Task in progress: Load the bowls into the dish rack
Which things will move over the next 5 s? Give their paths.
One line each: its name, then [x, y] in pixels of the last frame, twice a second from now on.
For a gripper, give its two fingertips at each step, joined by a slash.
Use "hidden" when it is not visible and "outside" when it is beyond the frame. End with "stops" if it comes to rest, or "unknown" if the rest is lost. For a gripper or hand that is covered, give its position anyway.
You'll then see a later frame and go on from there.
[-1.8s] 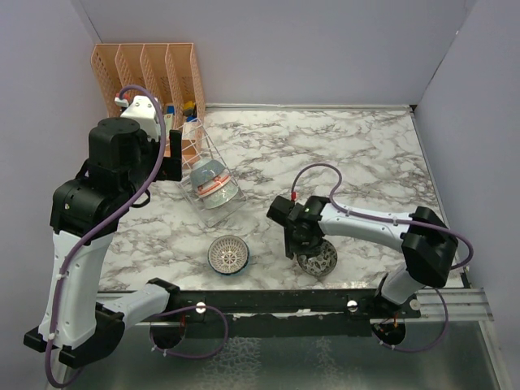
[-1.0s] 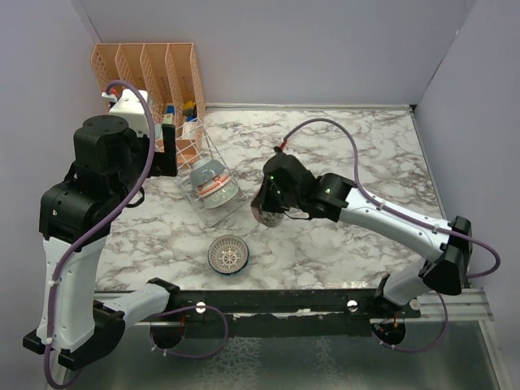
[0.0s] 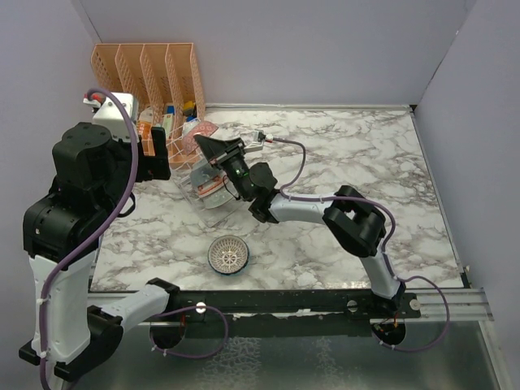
pink patterned bowl with dark floral interior: [199, 136] [195, 145] [195, 151] [197, 157] [200, 161] stops
robot's right gripper: [196, 136]/[196, 137] [192, 145]/[192, 146] [192, 150]/[192, 150] [192, 154]/[193, 156] [187, 163]/[188, 167] [188, 161]/[191, 171] [191, 160]/[194, 171] [191, 151]/[196, 163] [194, 159]/[199, 172] [196, 161]/[202, 173] [204, 168]/[212, 180]

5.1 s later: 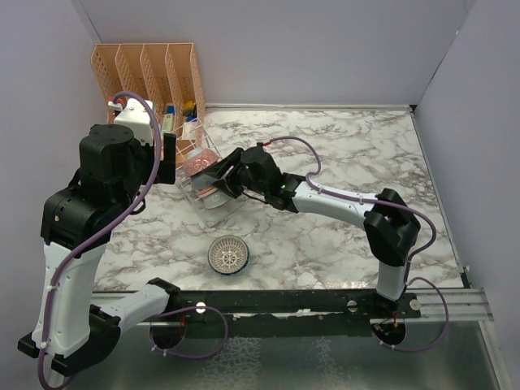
robot's right gripper: [205, 171]/[214, 183] [213, 175]/[224, 185] [213, 171]/[225, 180] [212, 165]/[222, 175] [212, 169]/[222, 179] [210, 168]/[220, 177] [207, 165]/[216, 174] [213, 175]/[225, 181] [200, 254]/[215, 246] [205, 272]/[217, 261] [208, 273]/[218, 263]

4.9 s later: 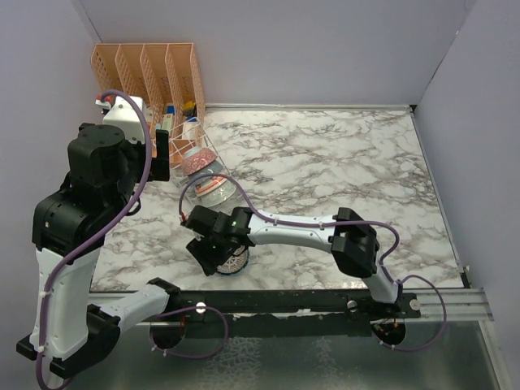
white bowl with brown lattice pattern: [228, 254] [229, 254] [228, 249] [199, 193] [176, 146] [177, 134] [184, 140] [187, 144] stops
robot's left gripper: [117, 149]/[162, 153] [117, 149]/[162, 153] [114, 151]/[159, 154] [106, 141]/[154, 144] [100, 136]/[148, 138] [102, 138]/[151, 141] [108, 140]/[156, 144] [110, 141]/[157, 145] stops
robot's right gripper: [208, 273]/[218, 262] [213, 269]/[217, 265] [216, 257]/[217, 256] [207, 213]/[209, 213] [176, 137]/[176, 138] [183, 129]/[183, 129] [191, 134]/[191, 135] [195, 140]/[195, 142] [197, 142]/[197, 144] [198, 145]/[198, 149] [194, 144]/[195, 149]

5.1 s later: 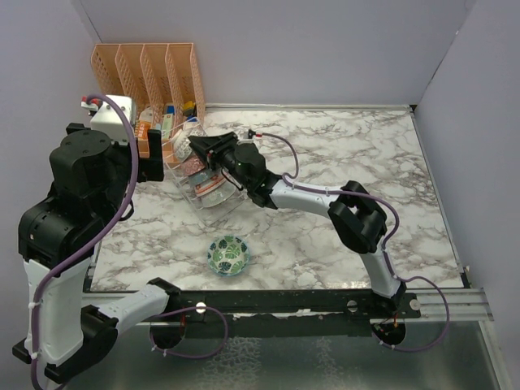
white bowl with brown lattice pattern: [188, 143] [188, 145] [188, 145] [188, 145] [188, 145] [186, 147] [183, 141] [183, 129] [183, 122] [192, 128] [190, 135]
robot's right gripper: [191, 138]/[191, 144] [191, 140]/[193, 147] [203, 139]/[210, 149] [204, 139]/[211, 148] [197, 138]/[203, 146] [190, 138]/[191, 139] [185, 132]/[185, 133] [184, 120]/[184, 121] [185, 119]/[185, 119] [188, 126]/[188, 127] [187, 134]/[187, 134]

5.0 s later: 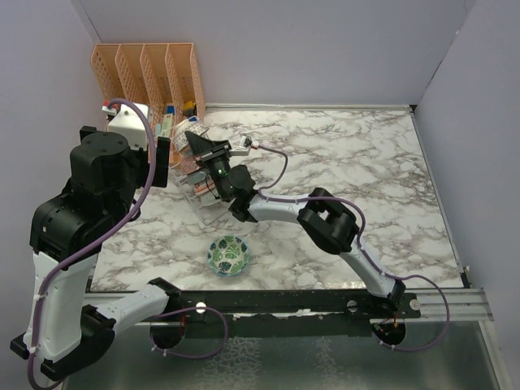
white bowl with brown lattice pattern: [190, 135] [189, 139] [191, 141] [192, 145] stops
robot's right gripper: [187, 133]/[187, 133] [182, 138]/[183, 140] [180, 142]/[181, 145] [182, 148]/[185, 153] [183, 151]/[187, 158] [181, 147]/[187, 156] [181, 149]/[187, 158] [185, 155]/[192, 164] [195, 164]/[205, 172] [190, 251]/[207, 244] [206, 280]/[220, 267]

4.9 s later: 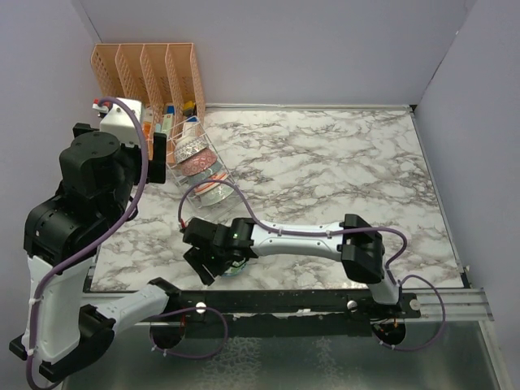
green leaf-patterned bowl: [228, 256] [228, 256] hidden [188, 149] [178, 136] [175, 118] [177, 121] [180, 131] [182, 135] stops
robot's left gripper: [111, 146]/[158, 152] [108, 148]/[155, 154] [109, 149]/[155, 155] [100, 137]/[150, 141] [96, 134]/[147, 139] [92, 137]/[143, 140] [94, 138]/[144, 142] stops
robot's right gripper: [205, 281]/[219, 268] [211, 281]/[222, 268] [218, 263]/[219, 262] [197, 185]/[198, 185] [163, 128]/[164, 128] [177, 106]/[177, 107] [177, 114]/[177, 115] [178, 123]/[178, 124] [180, 130]/[180, 133] [180, 124]/[182, 134] [179, 119]/[184, 140]

